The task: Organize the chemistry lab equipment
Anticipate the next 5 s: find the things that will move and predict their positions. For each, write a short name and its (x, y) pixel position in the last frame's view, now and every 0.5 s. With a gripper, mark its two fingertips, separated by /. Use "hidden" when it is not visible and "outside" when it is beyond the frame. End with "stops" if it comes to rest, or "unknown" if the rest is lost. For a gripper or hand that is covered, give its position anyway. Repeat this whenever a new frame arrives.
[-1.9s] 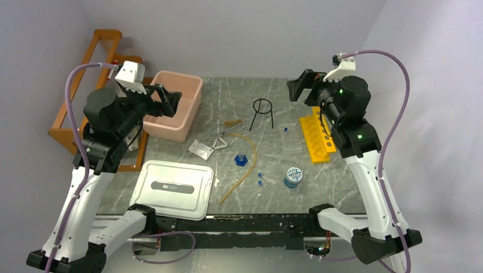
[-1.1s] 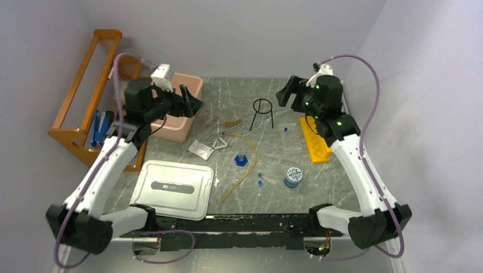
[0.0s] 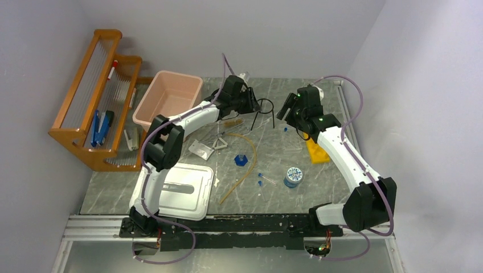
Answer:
black wire tripod stand: (262, 112) (258, 99) (254, 86) (220, 77) (181, 88) (182, 92) (189, 94) (187, 96) (182, 94) stops
pink plastic bin: (169, 106) (169, 106) (169, 106) (169, 106) (169, 106) (171, 106) (175, 105) stops
robot's left gripper: (258, 111)/(262, 110) (264, 107)/(265, 107) (256, 91)/(256, 91) (197, 48)/(197, 48) (168, 82)/(168, 82) (178, 90)/(178, 90) (194, 88)/(194, 88) (181, 93)/(181, 93) (176, 91)/(177, 90) (165, 86)/(173, 79) (168, 75)/(185, 72)
robot's right gripper: (279, 114)/(294, 122) (279, 113)/(294, 120) (280, 106)/(294, 113) (276, 97)/(288, 105) (262, 101)/(274, 108) (257, 101)/(270, 107) (254, 102)/(267, 109) (251, 103)/(264, 109) (249, 101)/(262, 107) (249, 102)/(262, 108) (246, 106)/(262, 109)

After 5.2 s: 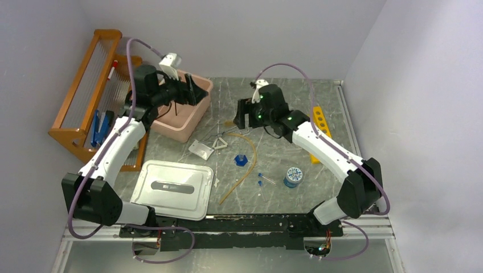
graduated cylinder with blue base: (241, 155) (240, 154) (236, 150) (228, 134) (223, 132) (216, 127) (197, 110) (175, 106) (180, 118) hidden hidden
robot's left gripper: (192, 88)/(206, 92) (193, 101)/(206, 105) (196, 98)/(209, 104) (215, 109)/(224, 118) (228, 120)/(231, 126) (232, 127)/(232, 128) (208, 96)/(210, 98) (184, 96)/(186, 98) (191, 112)/(193, 113) (193, 114)/(196, 115) (192, 114)/(198, 117)
robot's right gripper: (235, 121)/(251, 118) (236, 143)/(246, 139) (236, 137)/(240, 136) (235, 116)/(238, 115) (232, 113)/(234, 113) (231, 114)/(234, 113) (243, 94)/(255, 95) (242, 97)/(254, 98) (241, 100)/(251, 102) (242, 100)/(254, 102) (248, 99)/(261, 102)

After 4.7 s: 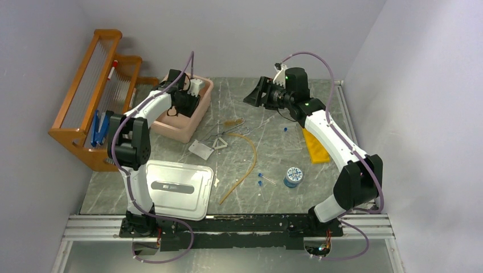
clear glass test tube: (212, 131) (212, 131) (212, 131) (212, 131) (210, 131) (209, 129) (213, 115) (213, 101) (209, 99) (202, 97) (193, 95)
robot's left gripper: (193, 115)/(198, 117) (188, 103)/(197, 106) (179, 94)/(193, 97) (181, 101)/(194, 102) (184, 102)/(197, 104) (183, 102)/(197, 104) (187, 103)/(200, 103) (203, 102)/(212, 98) (207, 91)/(210, 89) (208, 92)/(208, 92) (197, 85)/(197, 85)
robot's right gripper: (245, 100)/(256, 102) (250, 100)/(262, 103) (223, 127)/(229, 129) (211, 126)/(217, 129) (210, 128)/(215, 130) (211, 129)/(212, 129) (213, 106)/(214, 107) (213, 100)/(214, 100) (206, 100)/(206, 100) (203, 101)/(205, 101) (223, 94)/(229, 94)

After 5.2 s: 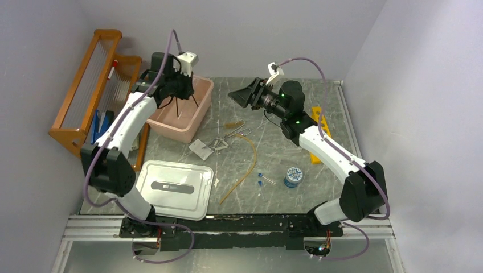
metal crucible tongs: (232, 134) (232, 134) (232, 134) (232, 134) (232, 134) (232, 134) (232, 134) (231, 132) (231, 117) (230, 100) (223, 96)
robot's left gripper: (194, 92)/(194, 92) (194, 110)/(195, 111) (196, 112)/(198, 113) (196, 110)/(201, 112) (187, 80)/(198, 82) (197, 101)/(208, 104) (190, 100)/(204, 103) (189, 100)/(204, 104) (200, 108)/(216, 111) (223, 117)/(231, 117) (228, 113)/(228, 113)
robot's right gripper: (230, 93)/(238, 93) (233, 94)/(241, 95) (232, 96)/(241, 97) (235, 98)/(245, 100) (236, 125)/(245, 130) (225, 133)/(234, 140) (225, 134)/(231, 141) (227, 136)/(228, 137) (230, 117)/(231, 118) (227, 102)/(228, 102) (223, 101)/(224, 102)

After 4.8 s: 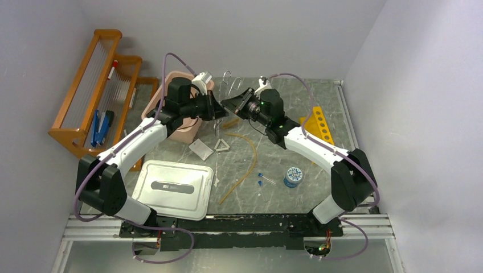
metal crucible tongs: (226, 98) (218, 91) (194, 91) (190, 99) (195, 101) (196, 103) stops
white clay triangle: (222, 146) (222, 146) (222, 146) (222, 146) (222, 146) (222, 146) (222, 146) (222, 146) (222, 146) (220, 146) (216, 134)
robot's left gripper: (228, 114)/(228, 114) (219, 111)/(219, 111) (192, 99)/(192, 99) (190, 114)/(190, 114) (195, 112)/(195, 113) (196, 119)/(199, 119) (190, 103)/(199, 104) (182, 98)/(195, 99) (188, 111)/(199, 111) stops
robot's right gripper: (223, 102)/(224, 103) (231, 91)/(241, 96) (249, 83)/(260, 88) (247, 89)/(259, 95) (248, 89)/(260, 95) (249, 91)/(260, 97) (249, 109)/(262, 113) (224, 135)/(234, 134) (222, 147)/(229, 144) (224, 145)/(228, 144) (229, 145)/(229, 145)

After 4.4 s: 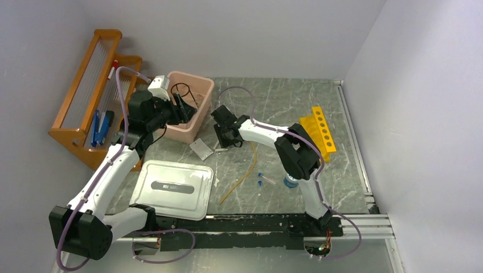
white clay triangle: (220, 147) (217, 135) (213, 123) (208, 119) (203, 118) (193, 110) (170, 118) (166, 120) stops
robot's left gripper: (185, 109)/(196, 109) (184, 110)/(196, 110) (189, 114)/(203, 113) (194, 113)/(207, 109) (202, 114)/(204, 113) (191, 105)/(192, 105) (170, 107)/(170, 107) (164, 111)/(165, 111) (160, 116)/(165, 115) (161, 99)/(173, 96) (174, 99)/(185, 96)
robot's right gripper: (223, 146)/(228, 144) (227, 144)/(227, 144) (218, 118)/(219, 118) (208, 116)/(209, 116) (202, 120)/(203, 120) (196, 117)/(206, 111) (205, 109)/(216, 104) (217, 111)/(231, 108) (231, 117)/(245, 115) (234, 131)/(247, 130) (220, 127)/(228, 131)

